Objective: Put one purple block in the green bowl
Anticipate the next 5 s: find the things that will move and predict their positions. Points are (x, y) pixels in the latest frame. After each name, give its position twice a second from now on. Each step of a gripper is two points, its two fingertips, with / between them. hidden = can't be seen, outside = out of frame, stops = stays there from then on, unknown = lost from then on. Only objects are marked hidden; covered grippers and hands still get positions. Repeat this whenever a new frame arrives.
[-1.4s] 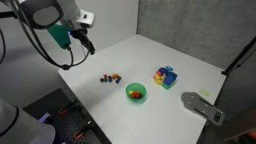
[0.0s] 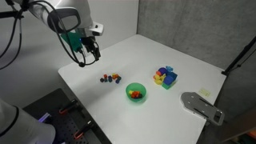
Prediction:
dark purple block: (102, 80) (102, 80) (102, 80) (102, 80) (102, 80) (102, 80) (102, 78) (103, 77) (110, 75) (121, 78) (131, 85)
gripper: (97, 61)/(89, 53) (101, 67)/(93, 61) (104, 71)/(97, 65) (104, 75)/(98, 70) (103, 79)/(97, 74) (104, 82)/(98, 77) (103, 83)/(99, 79) (103, 78)/(102, 77) (108, 72)/(106, 71) (121, 79)/(120, 77) (133, 86)/(132, 84)

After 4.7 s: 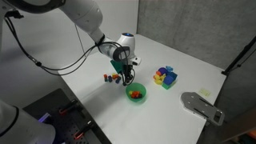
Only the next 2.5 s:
dark purple block: (127, 81) (134, 88) (135, 90) stops
gripper: (128, 82)/(126, 80) (135, 88)/(133, 85) (135, 88)/(131, 80) (129, 77)/(124, 69) (118, 65)/(111, 59) (114, 55)/(105, 50)

